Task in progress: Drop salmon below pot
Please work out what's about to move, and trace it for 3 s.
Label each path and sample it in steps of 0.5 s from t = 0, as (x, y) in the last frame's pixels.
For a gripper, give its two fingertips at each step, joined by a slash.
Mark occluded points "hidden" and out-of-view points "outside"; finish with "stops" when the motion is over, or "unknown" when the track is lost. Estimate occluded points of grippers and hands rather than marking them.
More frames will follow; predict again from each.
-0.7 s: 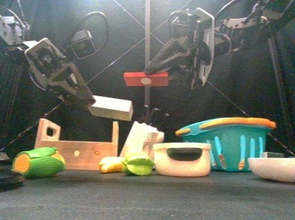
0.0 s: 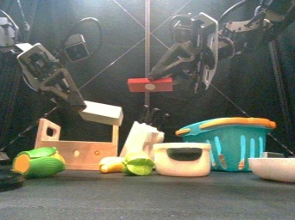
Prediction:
red block with pale dot: (150, 85) (167, 88) (187, 98) (204, 111) (201, 101) (190, 89) (189, 94)
pale wooden block: (100, 113) (94, 110) (91, 109) (91, 110) (90, 111) stops
left gripper: (85, 107)/(80, 115) (79, 104)/(75, 113) (76, 103)/(72, 111) (76, 104)/(72, 112) (75, 105)/(71, 113) stops
right gripper: (150, 77)/(154, 85) (166, 80)/(171, 88) (185, 90)/(190, 98) (202, 103)/(207, 111) (199, 94)/(204, 101) (187, 82)/(193, 90) (187, 86)/(193, 94)

